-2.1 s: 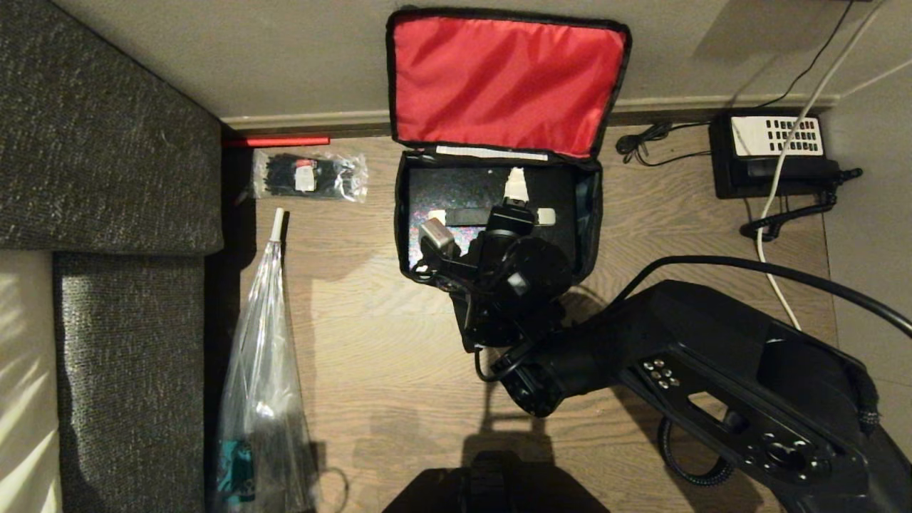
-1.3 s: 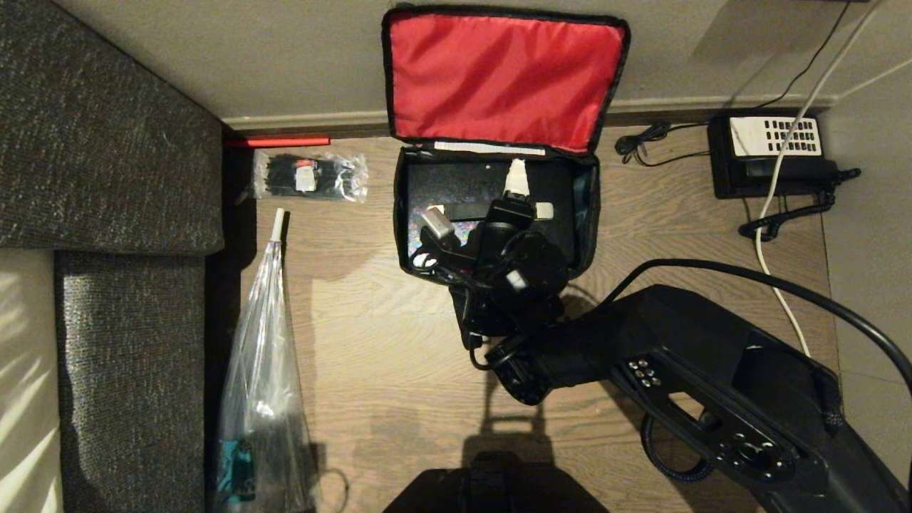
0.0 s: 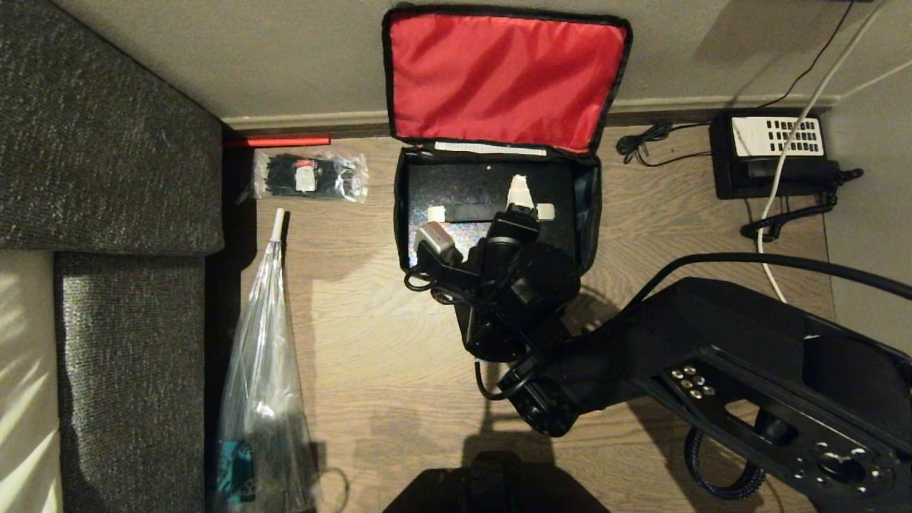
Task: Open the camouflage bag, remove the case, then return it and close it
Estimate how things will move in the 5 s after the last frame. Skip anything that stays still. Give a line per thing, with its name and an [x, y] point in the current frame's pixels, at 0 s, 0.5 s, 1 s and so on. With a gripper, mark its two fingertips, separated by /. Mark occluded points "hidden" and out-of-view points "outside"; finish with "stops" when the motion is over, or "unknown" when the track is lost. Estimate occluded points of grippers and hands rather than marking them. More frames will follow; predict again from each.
camouflage bag with red-lined lid: [502, 147] [502, 147] [502, 149] [503, 163] [503, 164] [503, 164] [502, 172] [500, 180] [499, 188] stops
black case with handle: [490, 217] [490, 217] [490, 219] [492, 231] [492, 232] [492, 232] [491, 237] [491, 242] stops
robot's right gripper: [490, 228]/[517, 173] [493, 220]/[522, 163] [494, 217]/[524, 159] [494, 217]/[524, 159] [495, 221]/[525, 163] [491, 232]/[518, 174] [490, 234]/[517, 176] [490, 234]/[516, 176] [489, 244]/[513, 188] [484, 260]/[505, 208] [483, 258]/[502, 208]

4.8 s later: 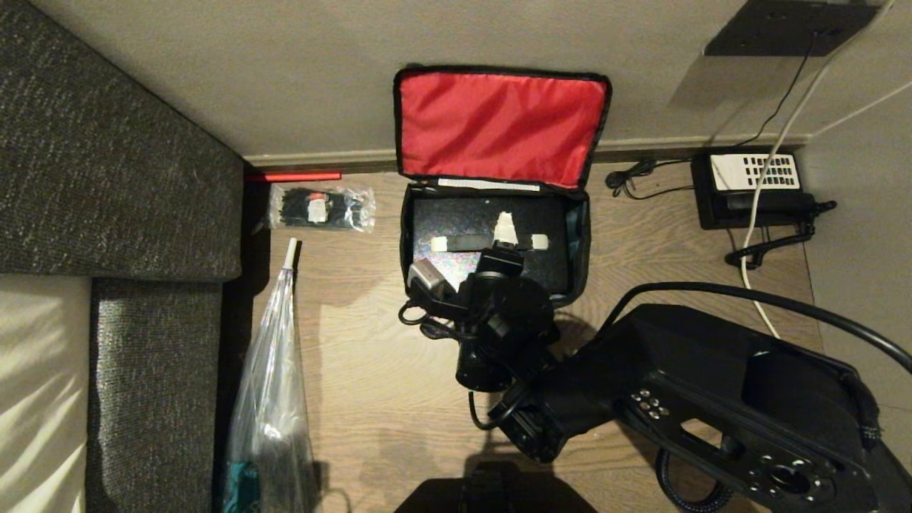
black case with handle: [490, 247] [490, 247] [490, 244] [490, 241] [490, 237] [490, 232] stops
robot's right gripper: [482, 262]/[502, 211] [484, 254]/[502, 206] [487, 244]/[503, 198] [495, 231]/[509, 187] [492, 231]/[505, 187] [495, 219]/[510, 176] [497, 219]/[512, 177] [500, 216]/[508, 193] [503, 207]/[504, 205] stops

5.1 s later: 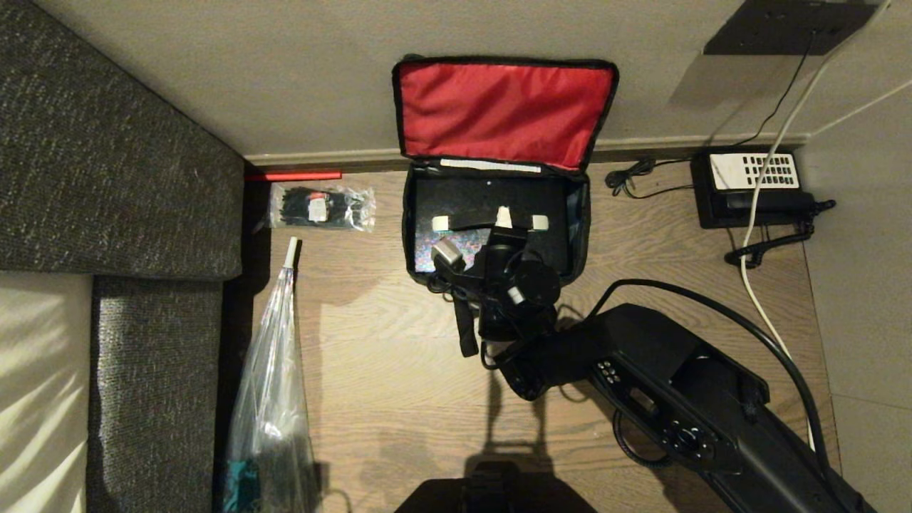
camouflage bag with red-lined lid: [502, 174] [503, 172] [504, 169] [503, 168] [494, 170] [489, 177] [484, 186] [474, 196] [466, 204] stops
black case with handle: [490, 228] [492, 224] [493, 220] [496, 213] [488, 209] [484, 213] [480, 226] [472, 243] [465, 256] [469, 247] [476, 241]
robot's right gripper: [502, 208]/[503, 206] [502, 193]/[503, 190] [496, 180]/[497, 177] [498, 167]/[499, 165] [493, 164]/[495, 161] [488, 160]/[489, 157] [477, 190]/[479, 186] [461, 211]/[463, 208] [462, 219]/[464, 216] [469, 206]/[472, 203] [478, 194]/[481, 191]

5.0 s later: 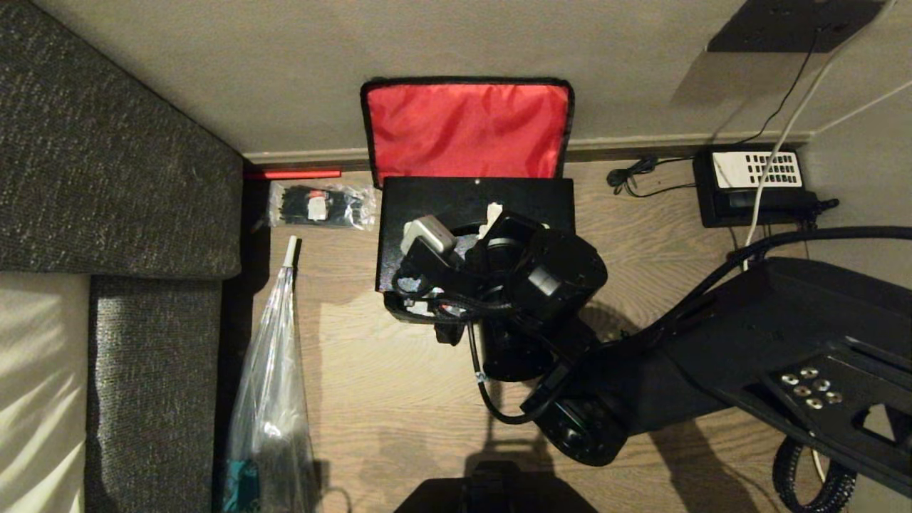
black case with handle: [476, 241] [484, 232] [493, 224] [513, 216] [540, 212] [576, 214] [599, 214] [620, 215] [637, 216] [652, 218] [669, 219]
robot's right gripper: [478, 194]/[481, 191] [478, 185]/[480, 181] [499, 167]/[502, 163] [526, 158]/[529, 153] [565, 153]/[569, 149] [606, 155]/[610, 150] [636, 158]/[641, 153] [663, 157]/[668, 153] [690, 163]/[695, 159] [709, 166]/[715, 162] [727, 167]/[732, 163]

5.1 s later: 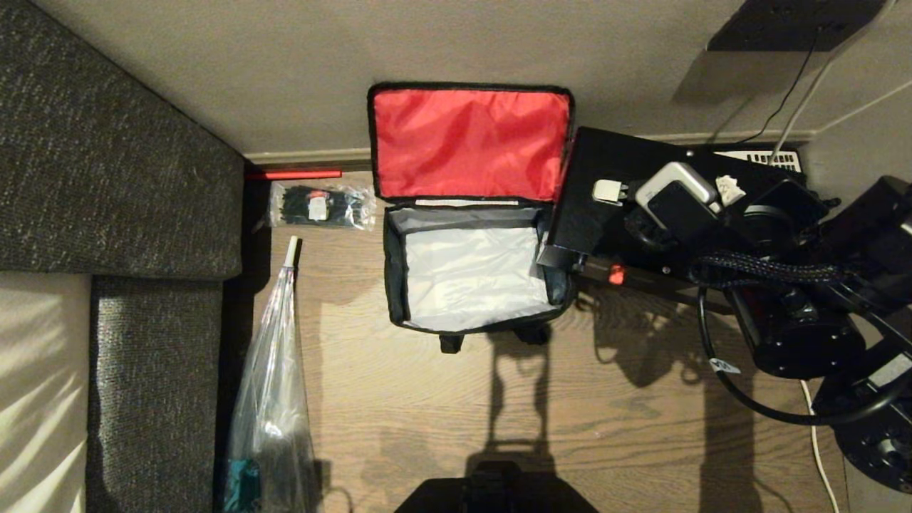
black case with handle: [671, 219] [681, 219] [688, 218] [698, 217] [710, 217] [716, 217] [721, 217] [719, 220] [693, 240] [670, 259] [664, 265]
robot's right gripper: [729, 168]/[735, 163] [743, 169]/[749, 165] [758, 164]/[764, 160] [772, 161]/[779, 156] [788, 161]/[794, 157] [798, 163]/[805, 159] [808, 165]/[814, 161] [809, 169]/[815, 165] [770, 201]/[775, 198] [709, 234]/[713, 232] [679, 270]/[706, 251]

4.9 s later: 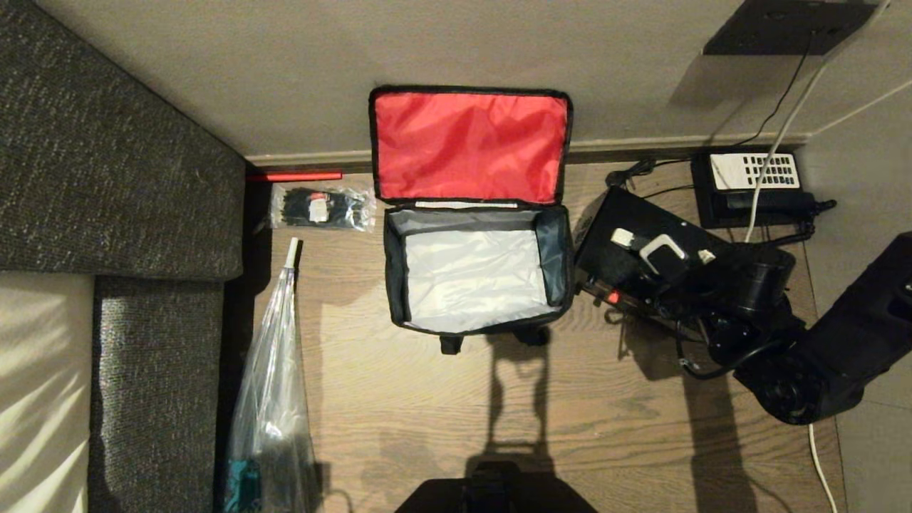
robot's right gripper: [681, 263]/[705, 247] [669, 306]/[704, 273] [751, 303]/[753, 302] [874, 387]/[876, 385] outside outside outside outside outside outside outside

